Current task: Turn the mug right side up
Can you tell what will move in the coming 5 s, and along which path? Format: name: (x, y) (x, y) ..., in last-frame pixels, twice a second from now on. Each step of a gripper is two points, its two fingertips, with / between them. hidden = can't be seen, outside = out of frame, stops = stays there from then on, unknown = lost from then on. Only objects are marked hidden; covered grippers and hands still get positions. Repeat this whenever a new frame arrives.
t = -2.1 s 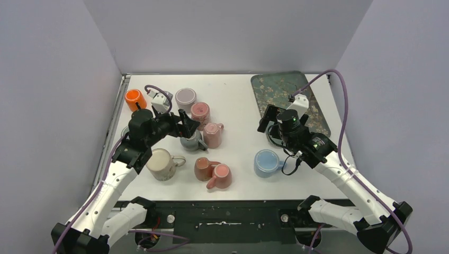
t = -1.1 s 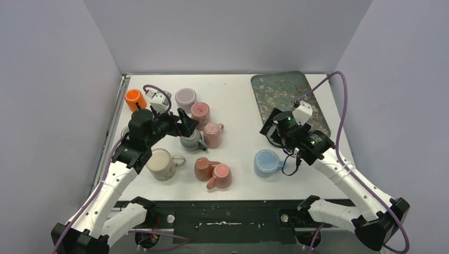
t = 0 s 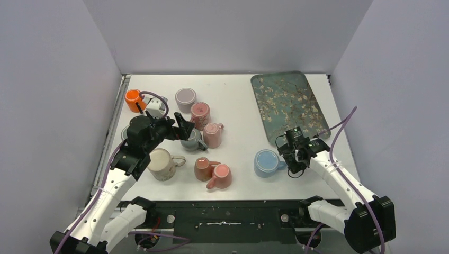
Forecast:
light blue mug: (267, 163) (267, 163) (266, 162) (265, 162) (264, 161) (262, 159) (260, 157) (254, 152) (248, 146) (247, 139) (248, 133)
left gripper: (194, 125)/(177, 112) (195, 126)/(178, 113) (196, 127)/(179, 114) (196, 127)/(179, 114) (196, 127)/(179, 114) (196, 127)/(179, 114) (196, 126)/(180, 114) (198, 127)/(181, 114) (200, 126)/(183, 111) (209, 120)/(188, 102) (216, 116)/(193, 95)
right gripper: (284, 162)/(280, 152) (283, 163)/(279, 155) (282, 163)/(279, 156) (281, 162)/(277, 155) (278, 158)/(275, 151) (274, 154)/(272, 148) (271, 150)/(269, 145) (262, 144)/(262, 140) (253, 138)/(255, 135) (249, 134)/(253, 131) (246, 131)/(251, 128)

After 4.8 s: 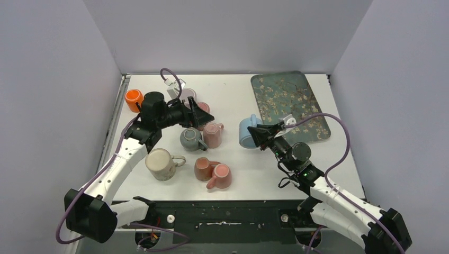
light blue mug: (250, 133) (245, 133) (241, 134) (238, 133) (236, 133) (239, 135) (242, 131) (242, 119) (243, 119) (249, 112) (260, 102)
left gripper: (214, 118)/(191, 98) (221, 111)/(197, 88) (228, 114)/(207, 88) (230, 127)/(215, 99) (229, 132)/(215, 107) (232, 131)/(222, 123) (236, 127)/(229, 123) (238, 120)/(233, 114) (241, 121)/(237, 115) (246, 114)/(242, 108) (257, 104)/(253, 99)
right gripper: (248, 129)/(254, 126) (240, 135)/(246, 132) (231, 141)/(237, 137) (225, 145)/(230, 139) (224, 144)/(228, 138) (226, 142)/(228, 136) (237, 131)/(236, 121) (248, 126)/(255, 107) (261, 122)/(272, 101) (270, 120)/(283, 99) (280, 117)/(296, 96)

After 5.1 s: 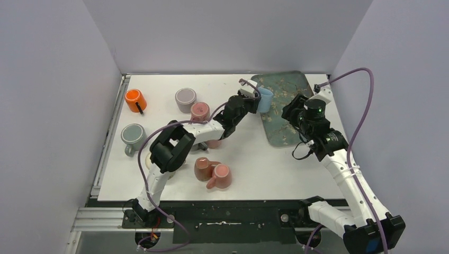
light blue mug: (262, 100) (267, 103) (272, 106) (276, 109) (276, 108) (277, 107) (279, 105) (287, 96) (294, 89) (295, 83) (296, 79)
left gripper: (260, 102)/(255, 97) (264, 105)/(259, 99) (269, 108)/(264, 102) (269, 108)/(262, 101) (232, 96)/(223, 81) (217, 114)/(214, 96) (208, 125)/(207, 106) stops
right gripper: (283, 116)/(298, 95) (283, 117)/(299, 97) (284, 117)/(299, 98) (283, 118)/(297, 99) (272, 117)/(282, 102) (270, 114)/(276, 104) (270, 110)/(274, 103) (280, 102)/(283, 95) (287, 94)/(291, 88) (289, 89)/(293, 83) (290, 86)/(294, 78)

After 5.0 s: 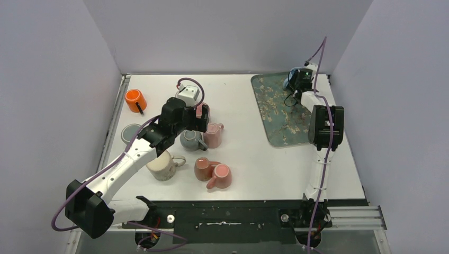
left gripper: (208, 125)/(207, 105) (209, 127)/(207, 108) (206, 131)/(205, 112) (199, 137)/(199, 118) (186, 140)/(186, 119) (178, 138)/(175, 119) (175, 139)/(171, 120) (198, 141)/(183, 130) (211, 163)/(204, 152) (221, 183)/(224, 173) (224, 185)/(229, 173)
right gripper: (290, 86)/(294, 79) (278, 87)/(287, 74) (261, 100)/(273, 83) (239, 126)/(252, 105) (223, 148)/(235, 129) (214, 168)/(219, 155) (207, 172)/(210, 160) (215, 171)/(217, 161) (234, 154)/(235, 145) (254, 140)/(253, 130) (261, 140)/(259, 129)

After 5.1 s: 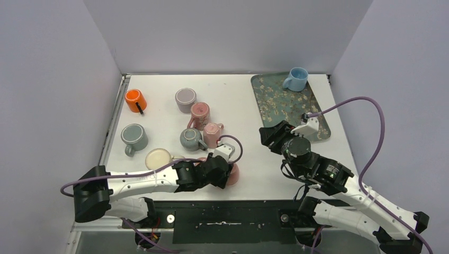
salmon pink mug: (228, 173) (228, 171) (229, 151) (230, 131) (231, 115) (230, 116) (228, 116) (231, 115) (244, 109) (262, 97) (277, 90)
left gripper: (225, 185)/(230, 173) (226, 182)/(229, 176) (227, 162)/(227, 157) (227, 141)/(225, 137) (228, 125)/(223, 122) (227, 127)/(222, 125) (225, 129)/(220, 126) (225, 131)/(215, 128) (223, 129)/(208, 123) (214, 124)/(202, 115) (206, 126)/(199, 120)
right gripper: (262, 140)/(260, 129) (265, 143)/(263, 130) (253, 142)/(256, 132) (240, 141)/(248, 134) (230, 139)/(241, 135) (227, 132)/(237, 130) (227, 130)/(235, 128) (230, 128)/(236, 126) (241, 121)/(246, 118) (258, 109)/(262, 104) (273, 97)/(276, 91)

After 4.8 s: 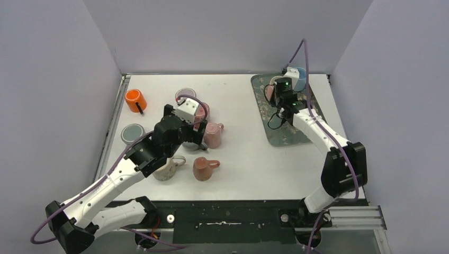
salmon pink mug: (277, 90) hidden hidden hidden hidden hidden (282, 76) stops
left gripper: (206, 125)/(199, 119) (204, 129)/(198, 122) (203, 133)/(197, 124) (202, 135)/(196, 125) (202, 135)/(196, 125) (205, 137)/(204, 123) (207, 142)/(210, 122) (210, 158)/(217, 139) (219, 171)/(216, 162) (214, 171)/(212, 165) (210, 172)/(208, 168)
right gripper: (272, 100)/(276, 93) (274, 92)/(277, 86) (275, 84)/(279, 79) (277, 82)/(280, 77) (277, 81)/(282, 76) (272, 75)/(280, 61) (268, 79)/(279, 58) (259, 99)/(274, 83) (269, 97)/(287, 83) stops

